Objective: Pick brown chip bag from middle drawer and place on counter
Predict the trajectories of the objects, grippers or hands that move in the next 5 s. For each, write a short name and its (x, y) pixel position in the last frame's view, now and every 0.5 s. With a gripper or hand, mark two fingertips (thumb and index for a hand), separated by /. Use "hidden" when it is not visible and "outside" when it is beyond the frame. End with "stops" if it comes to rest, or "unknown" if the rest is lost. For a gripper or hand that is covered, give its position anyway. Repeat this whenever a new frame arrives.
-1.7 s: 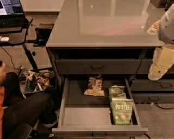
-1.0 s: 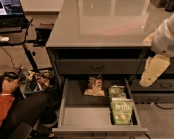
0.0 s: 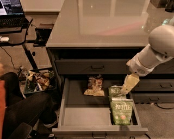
black handheld controller: hidden (2, 73) (4, 73) (5, 72) hidden hidden hidden (1, 78) (3, 77) (7, 78) (11, 80)
robot gripper: (123, 94)/(122, 90) (121, 95)/(120, 91) (115, 99)/(116, 95) (108, 101)/(109, 98) (100, 97)/(102, 94) (96, 95)/(97, 92) (94, 95)/(95, 92) (90, 95)/(91, 91) (86, 92)/(88, 89) (83, 89)/(88, 86) (83, 88)/(91, 84)
human hand: (0, 68)/(1, 64) (1, 75)/(7, 68) (1, 77)/(11, 69) (1, 76)/(13, 69) outside outside outside (1, 82)/(7, 76) (2, 80)/(11, 75) (5, 80)/(17, 76) (10, 81)/(20, 78)

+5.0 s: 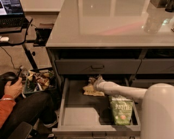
brown chip bag: (95, 85) (95, 85) (95, 85) (95, 85) (94, 84) (94, 84) (94, 84) (94, 84) (95, 84) (95, 86) (95, 90)
black handheld controller: (11, 80) (11, 80) (13, 81) (14, 81) (12, 79) (9, 77) (6, 77) hidden hidden hidden hidden
robot gripper: (83, 88)/(91, 84) (84, 88)/(94, 83) (85, 88)/(97, 82) (85, 88)/(98, 82) (86, 88)/(96, 81) (87, 87)/(95, 80) (88, 86)/(94, 81) (88, 86)/(94, 81) (89, 86)/(94, 82) (90, 88)/(95, 85) (90, 93)/(95, 89)
human hand: (10, 81)/(20, 78) (10, 82)/(21, 78) (12, 83)/(23, 79) (13, 83)/(24, 80) (10, 81)/(22, 79) (7, 80)/(20, 78) (3, 80)/(16, 78) (0, 79)/(9, 76) outside outside outside

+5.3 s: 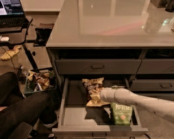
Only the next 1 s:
brown chip bag: (95, 92) (95, 97) (94, 97)
green Kettle chip bag: (122, 112) (123, 113) (125, 114)
robot gripper: (91, 96)/(95, 92) (92, 101)/(97, 94) (92, 103)/(97, 94)

